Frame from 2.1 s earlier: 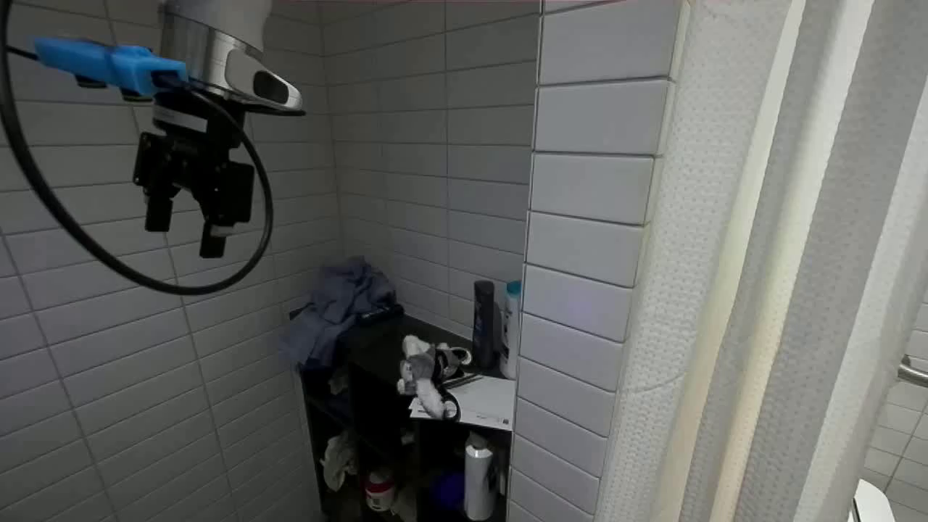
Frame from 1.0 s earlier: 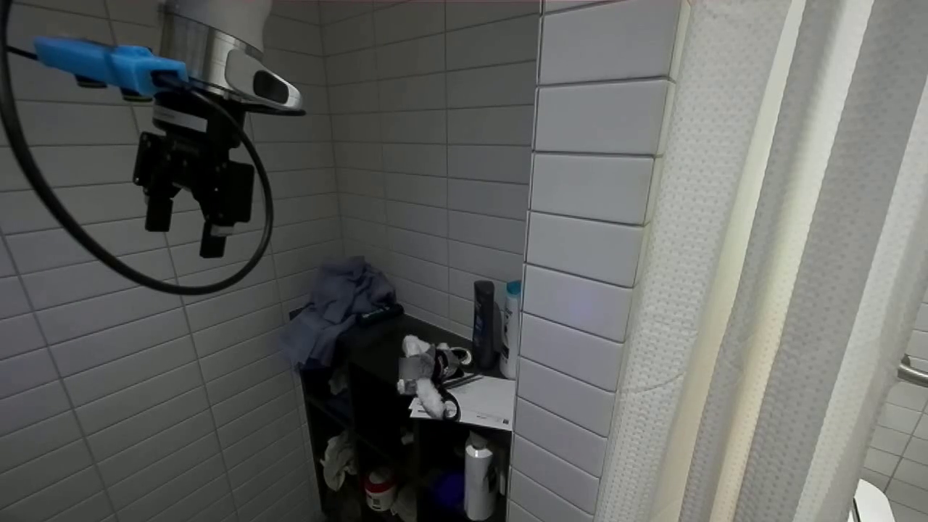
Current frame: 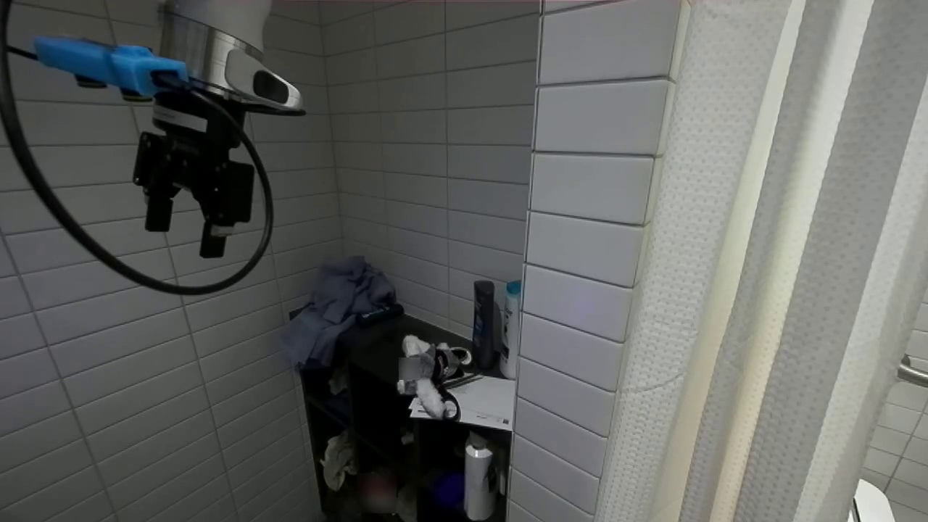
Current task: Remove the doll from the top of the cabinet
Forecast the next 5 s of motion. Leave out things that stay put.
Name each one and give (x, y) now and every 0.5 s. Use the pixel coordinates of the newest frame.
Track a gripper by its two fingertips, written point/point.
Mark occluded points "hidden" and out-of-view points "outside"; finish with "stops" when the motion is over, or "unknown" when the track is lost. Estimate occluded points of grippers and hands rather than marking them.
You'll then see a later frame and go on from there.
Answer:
gripper: (211, 261)/(161, 237) (210, 260)/(164, 234) (225, 250)/(194, 219) (247, 257)/(230, 226) (274, 258)/(265, 229) (297, 245)/(291, 218) (298, 245)/(292, 219) (298, 245)/(292, 219) (352, 249)/(351, 222) (364, 279)/(365, 253) (389, 276)/(394, 258)

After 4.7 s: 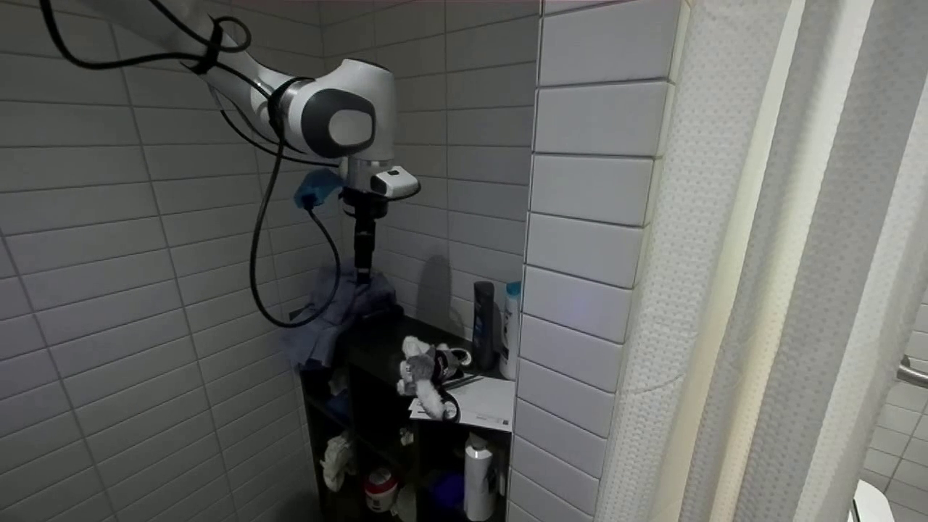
gripper: (364, 285)/(365, 262) (395, 271)/(400, 253) (396, 280)/(398, 262) (387, 287)/(391, 270) (389, 297)/(394, 279) (385, 309)/(388, 291) (384, 317)/(386, 300) (388, 314)/(378, 298) (388, 314)/(378, 298) (389, 314)/(378, 298) (398, 313)/(388, 295)

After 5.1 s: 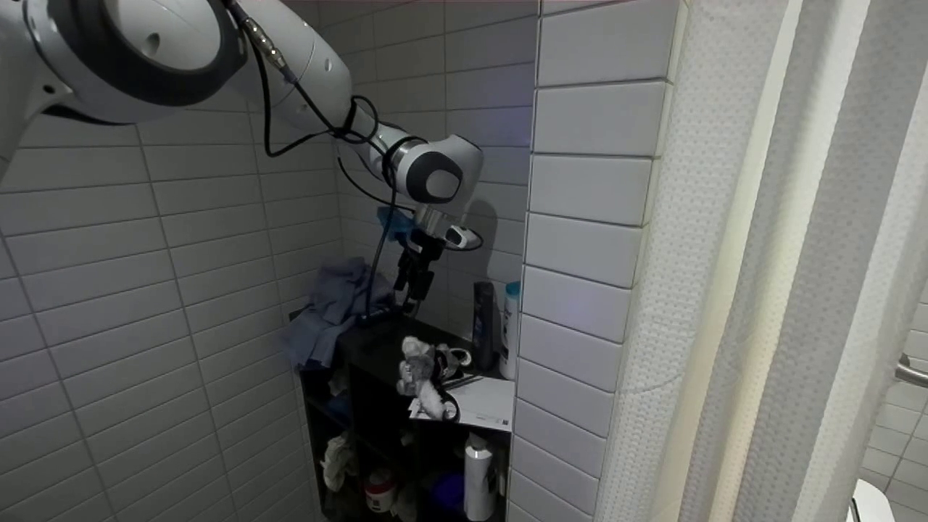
grey and white plush doll: (428, 374) (428, 374) (428, 374) (428, 374) (428, 375) (427, 377) (413, 400) hidden hidden hidden hidden
white sheet of paper: (468, 400) (468, 400) (468, 400) (468, 400) (468, 400) (468, 400) (468, 404) (450, 459) hidden hidden hidden
gripper: (404, 312)/(396, 292) (414, 318)/(410, 294) (412, 341)/(414, 318) (406, 347)/(411, 326) (406, 338)/(410, 320) (409, 339)/(412, 322) (404, 345)/(408, 327) (391, 378)/(396, 358) stops

